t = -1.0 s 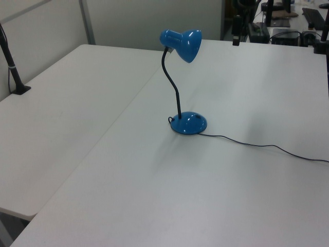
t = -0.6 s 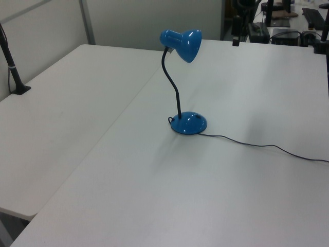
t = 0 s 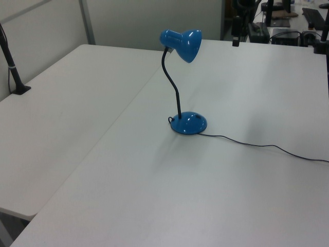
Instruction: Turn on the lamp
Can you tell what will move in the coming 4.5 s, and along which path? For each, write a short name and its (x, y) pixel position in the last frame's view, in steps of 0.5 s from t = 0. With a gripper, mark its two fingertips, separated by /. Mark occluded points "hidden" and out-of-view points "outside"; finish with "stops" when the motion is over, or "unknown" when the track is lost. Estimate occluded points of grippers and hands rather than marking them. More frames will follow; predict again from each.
gripper: (242, 36)/(236, 46) (242, 37)/(236, 46) (239, 50)/(242, 60) (224, 82)/(225, 87) (207, 104)/(207, 104) (198, 111)/(198, 111) (197, 115)/(197, 115) (197, 116)/(197, 116) (214, 110)/(214, 110) (245, 83)/(245, 89)

